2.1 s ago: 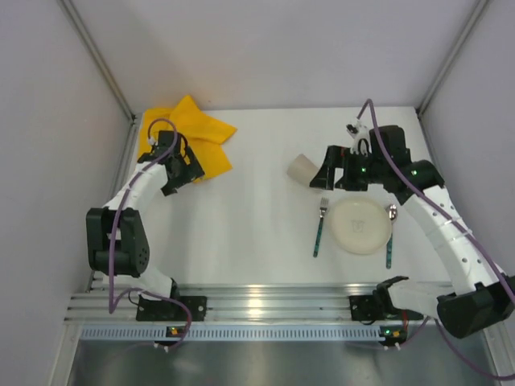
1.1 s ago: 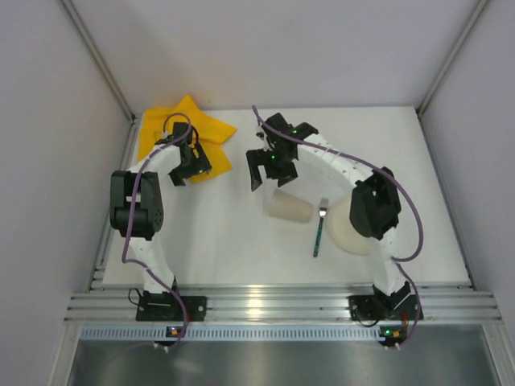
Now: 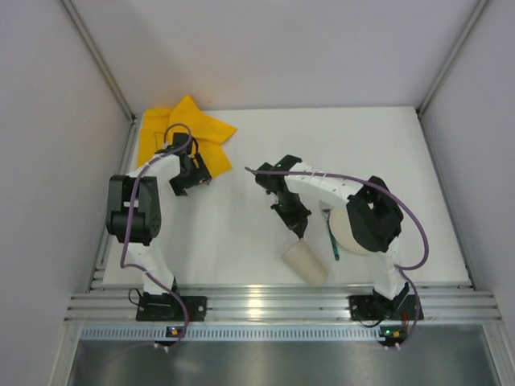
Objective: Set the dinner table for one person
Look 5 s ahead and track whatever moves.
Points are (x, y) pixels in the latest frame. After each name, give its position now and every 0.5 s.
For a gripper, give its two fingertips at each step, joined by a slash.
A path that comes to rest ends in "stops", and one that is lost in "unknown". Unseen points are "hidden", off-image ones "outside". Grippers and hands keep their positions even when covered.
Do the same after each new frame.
yellow cloth placemat: (184, 141) (184, 141) (184, 141) (184, 141) (186, 141) (196, 144) (208, 150) (209, 150) (208, 151) (208, 153) (231, 165)
beige cup: (305, 263) (273, 185) (267, 133) (277, 121) (286, 114) (289, 112) (289, 112) (287, 113) stops
robot's left gripper: (187, 193)/(207, 183) (186, 192)/(207, 181) (224, 151)/(247, 148) (211, 166)/(224, 164) (224, 164)/(224, 164) (253, 153)/(253, 153) (252, 193)/(278, 200) (164, 196)/(187, 185) (164, 201)/(184, 189) (174, 181)/(174, 181) (165, 199)/(165, 199)
robot's right gripper: (301, 236)/(301, 236) (299, 182)/(299, 182) (334, 159)/(336, 159) (318, 178)/(334, 180) (321, 186)/(334, 186) (326, 189)/(340, 190) (324, 197)/(340, 197) (272, 160)/(288, 165) (255, 170)/(269, 176) (248, 186)/(249, 187) (302, 188)/(303, 188)

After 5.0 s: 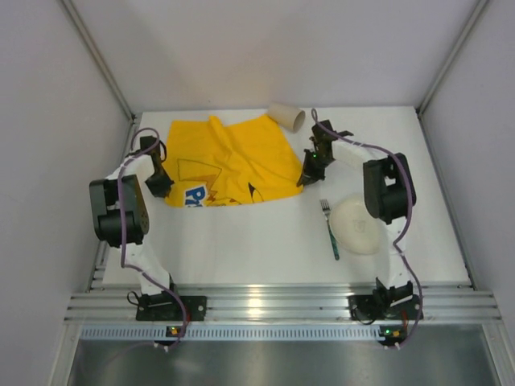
yellow cloth placemat: (231, 163) (235, 184) (234, 198) stops
beige cup: (286, 117) (307, 115) (311, 111) (310, 112) (307, 115) (303, 117) (300, 131) (296, 152) (304, 160) stops
robot's left gripper: (166, 197)/(166, 197) (159, 215)/(159, 215) (140, 231)/(162, 213) (156, 213)/(176, 198) (169, 207)/(189, 194) (172, 190)/(191, 178) (181, 187)/(201, 177) (185, 198)/(204, 189) (186, 195)/(205, 186) (187, 196)/(207, 187) (193, 199)/(211, 189)
robot's right gripper: (299, 186)/(299, 187) (309, 217)/(309, 217) (303, 215)/(329, 215) (311, 112)/(330, 124) (314, 112)/(325, 128) (307, 110)/(310, 117) (315, 108)/(316, 109) (289, 146)/(290, 146) (293, 159)/(294, 158) (288, 176)/(309, 170) (293, 145)/(321, 141)

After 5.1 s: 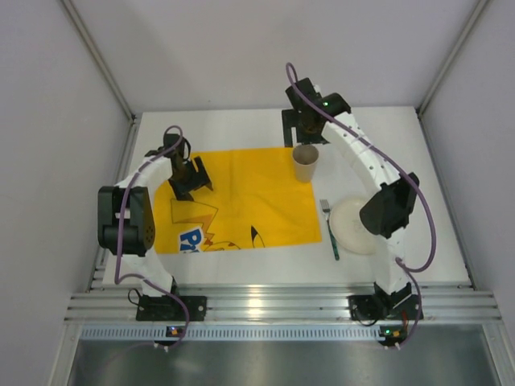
cream round plate: (360, 225) (360, 225) (362, 221) (363, 215) (347, 206) (292, 202) (250, 197) (235, 191) (224, 196) stops
robot's left gripper: (194, 199)/(212, 189) (200, 202)/(218, 192) (203, 204)/(221, 194) (202, 203)/(221, 194) (207, 199)/(229, 191) (166, 193)/(194, 180) (139, 213)/(167, 194) (147, 216)/(175, 198) (158, 209)/(187, 194) (187, 192)/(213, 181) (189, 188)/(214, 176)
robot's right gripper: (294, 145)/(323, 142) (328, 197)/(353, 198) (329, 231)/(335, 230) (330, 221)/(331, 221) (356, 177)/(356, 177) (266, 169)/(266, 169) (223, 204)/(224, 204) (207, 199)/(209, 198) (232, 217)/(254, 202) (319, 224)/(341, 221) (328, 226)/(336, 225)

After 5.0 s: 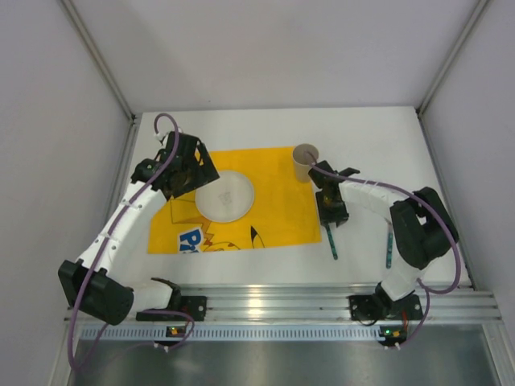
green-handled fork: (328, 230) (329, 229) (332, 228) (312, 172) (302, 169) (261, 176) (213, 183) (183, 192) (179, 197) stops
robot's left gripper: (189, 188)/(214, 176) (190, 188)/(215, 177) (192, 185)/(217, 176) (239, 183)/(262, 182) (282, 186)/(304, 191) (304, 189)/(305, 189) (229, 185)/(230, 185) (169, 205)/(171, 206) (169, 210)/(170, 211) (169, 205)/(181, 208) (177, 187)/(195, 187)
robot's right gripper: (328, 226)/(337, 225) (327, 229)/(333, 228) (332, 226)/(333, 226) (312, 172)/(312, 172) (302, 171)/(303, 171) (299, 174)/(301, 174) (297, 171)/(327, 174) (313, 187)/(342, 189) (319, 194)/(348, 195) (318, 194)/(347, 195) (350, 185)/(381, 193)

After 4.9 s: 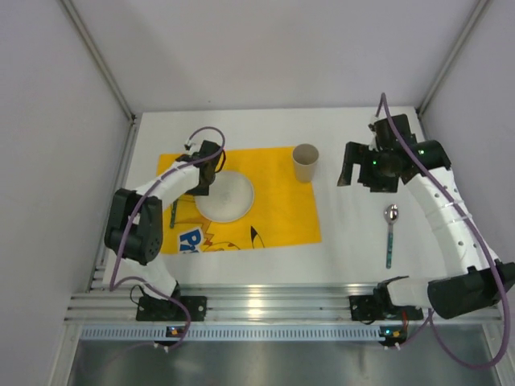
green-handled spoon: (390, 236) (390, 236) (390, 236) (386, 234) (369, 203) (294, 142) (267, 180) (274, 196) (276, 200) stops
robot's left gripper: (175, 193)/(193, 193) (197, 182)/(215, 181) (200, 187)/(219, 187) (197, 189)/(215, 189) (200, 179)/(219, 179) (185, 166)/(216, 163) (157, 183)/(190, 177) (155, 187)/(188, 180) (166, 177)/(199, 171) (164, 207)/(193, 199) (155, 209)/(184, 200)
robot's right gripper: (341, 183)/(371, 189) (373, 225)/(401, 241) (375, 229)/(394, 244) (383, 238)/(383, 239) (379, 197)/(380, 198) (280, 151)/(281, 151) (266, 188)/(267, 188) (270, 205)/(281, 205) (260, 190)/(286, 185) (308, 227)/(333, 222) (311, 221)/(338, 219)

